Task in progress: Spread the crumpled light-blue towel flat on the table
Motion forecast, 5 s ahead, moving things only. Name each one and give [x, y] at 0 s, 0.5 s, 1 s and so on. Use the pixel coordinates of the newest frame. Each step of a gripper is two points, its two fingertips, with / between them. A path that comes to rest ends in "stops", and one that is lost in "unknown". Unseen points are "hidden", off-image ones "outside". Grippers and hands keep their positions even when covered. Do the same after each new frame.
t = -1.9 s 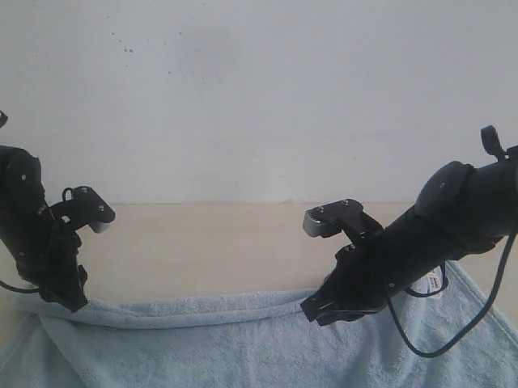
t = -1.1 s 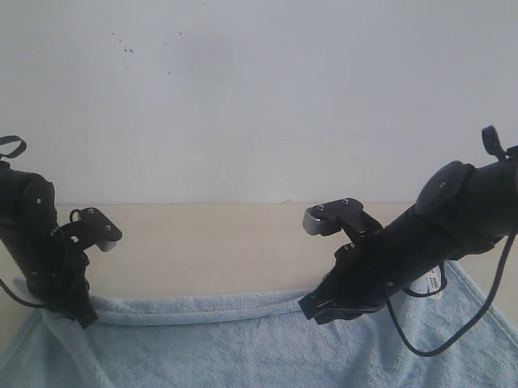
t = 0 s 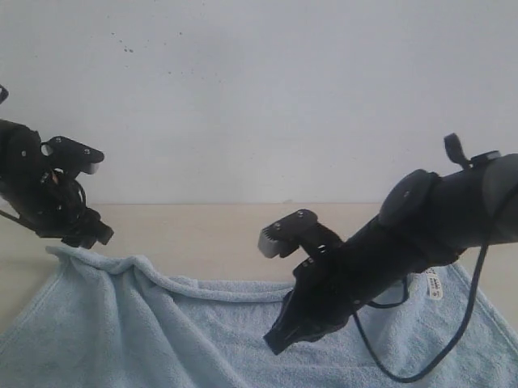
robot's left gripper: [63, 232]/[92, 245] [30, 351]/[59, 365] [40, 379]/[46, 380] outside outside outside outside outside outside [19, 353]/[42, 358] outside/[29, 359]
robot's right gripper: [273, 338]/[273, 338] [226, 324]/[226, 324] [222, 313]/[222, 312] [225, 309]/[225, 309] [231, 289]/[231, 289] [213, 283]/[213, 283] [216, 306]/[216, 306] [225, 291]/[225, 290] [289, 218]/[289, 217] [389, 217]/[389, 217] [391, 210]/[391, 210]

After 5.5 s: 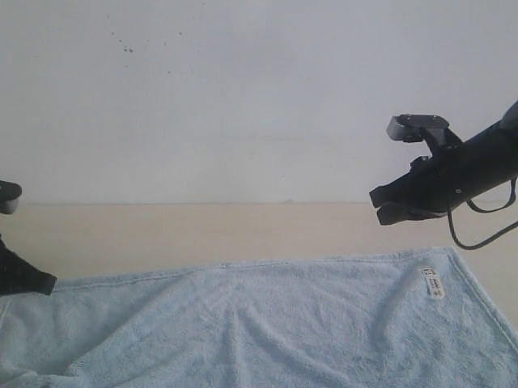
robot's left gripper: [15, 286]/[18, 287] [41, 303]/[44, 304] [33, 304]/[36, 304] [55, 262]/[57, 263] [37, 213]/[40, 214] [36, 263]/[39, 263] [30, 277]/[33, 277] [22, 237]/[25, 237] outside outside outside
robot's right gripper: [377, 220]/[377, 220] [365, 213]/[365, 213] [358, 207]/[358, 207] [358, 206]/[358, 206] [400, 252]/[401, 252] [446, 276]/[447, 276] [453, 267]/[454, 267] [485, 221]/[485, 221] [430, 137]/[431, 137] outside outside

